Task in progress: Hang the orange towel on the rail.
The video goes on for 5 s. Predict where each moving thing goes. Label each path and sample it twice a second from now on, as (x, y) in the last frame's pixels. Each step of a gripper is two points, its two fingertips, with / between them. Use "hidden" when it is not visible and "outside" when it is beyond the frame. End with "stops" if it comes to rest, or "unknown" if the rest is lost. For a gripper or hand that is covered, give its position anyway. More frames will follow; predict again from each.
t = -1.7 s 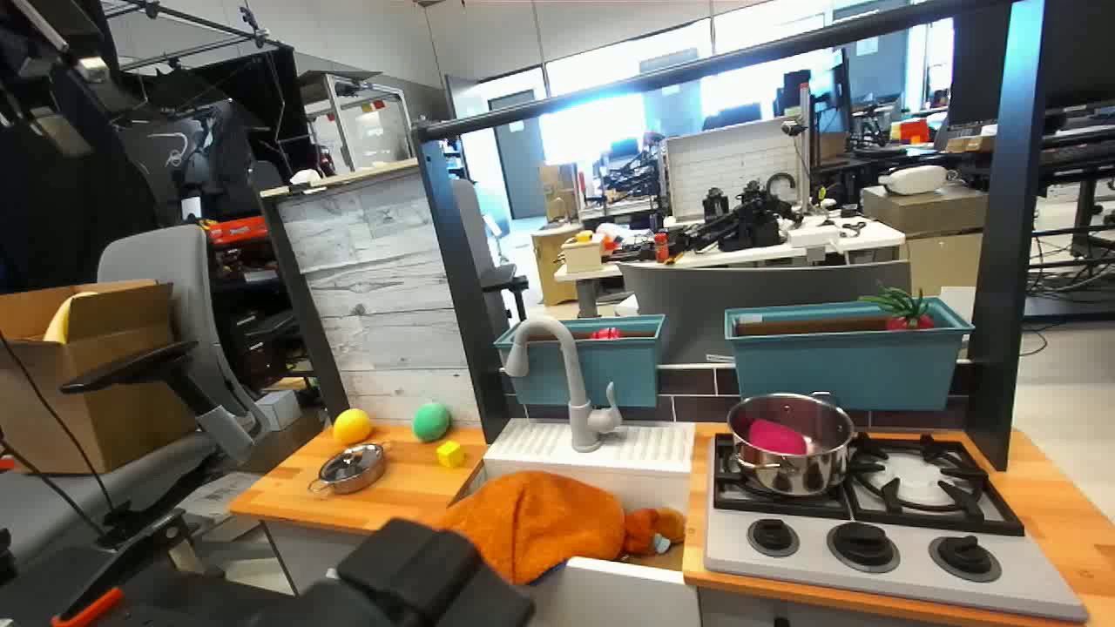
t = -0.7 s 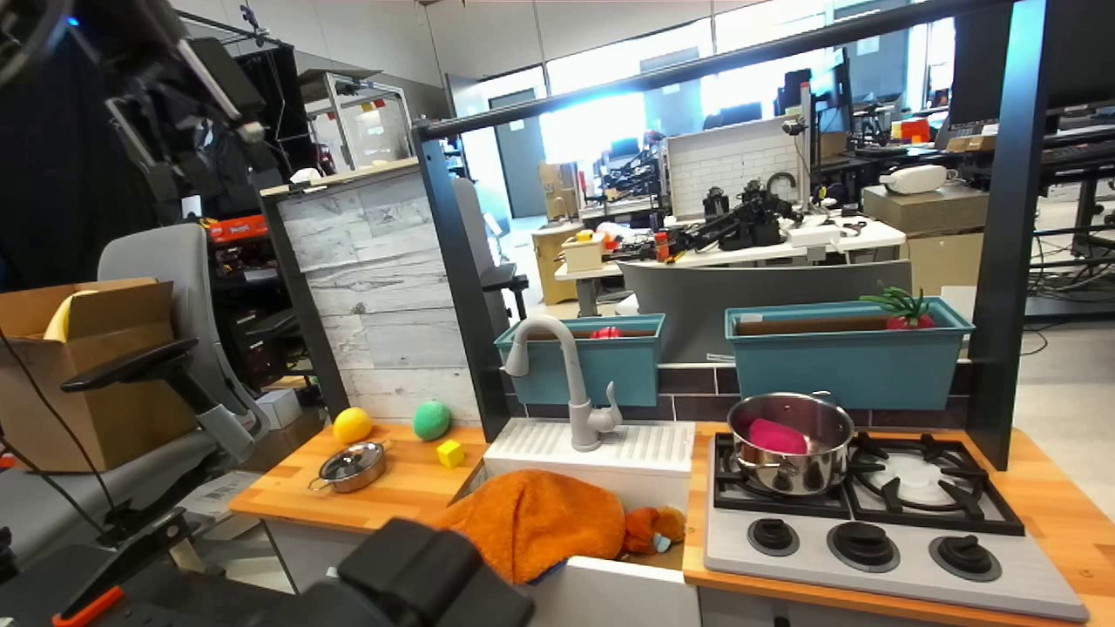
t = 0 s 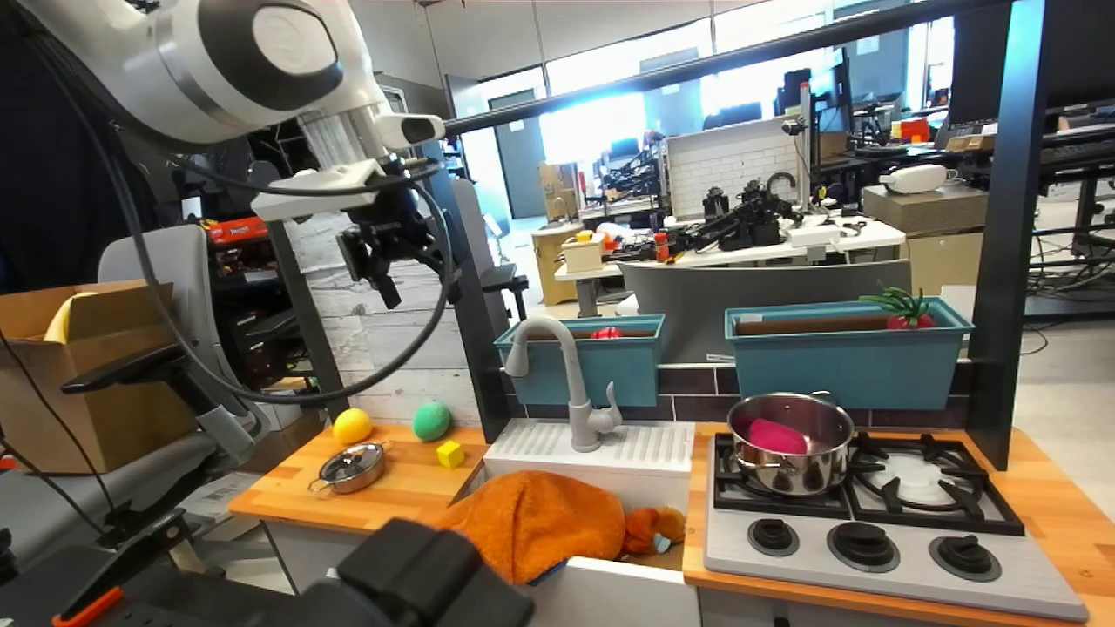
orange towel: (528, 524) (528, 524) (528, 524) (528, 524) (528, 524) (529, 524) (536, 509) (543, 423) (549, 336) (541, 256) (478, 213)
gripper: (453, 301)/(397, 305) (495, 326)/(441, 331) (506, 357)/(454, 360) (534, 388)/(477, 388) (564, 486)/(502, 477) (551, 495)/(515, 490) (549, 483)/(546, 483) (531, 387)/(529, 387) (536, 288)/(533, 288) (536, 185)/(533, 185) (468, 160)/(465, 160)

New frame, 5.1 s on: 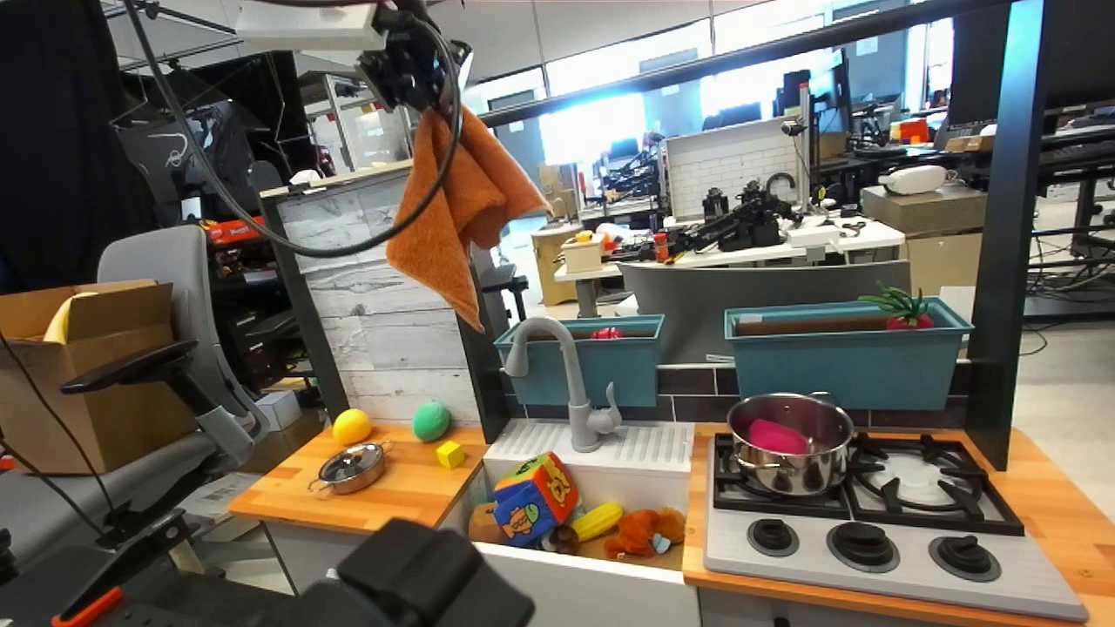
orange towel: (458, 206) (440, 81) (523, 57) (595, 53) (594, 98) (582, 131) (581, 122) (583, 119) (593, 124) stops
gripper: (453, 134)/(450, 134) outside outside outside (586, 36)/(584, 36) (565, 100)/(562, 100) (568, 111)/(565, 110) (587, 42)/(584, 41) (595, 67)/(592, 67) (606, 67)/(587, 65) (622, 52)/(574, 48)

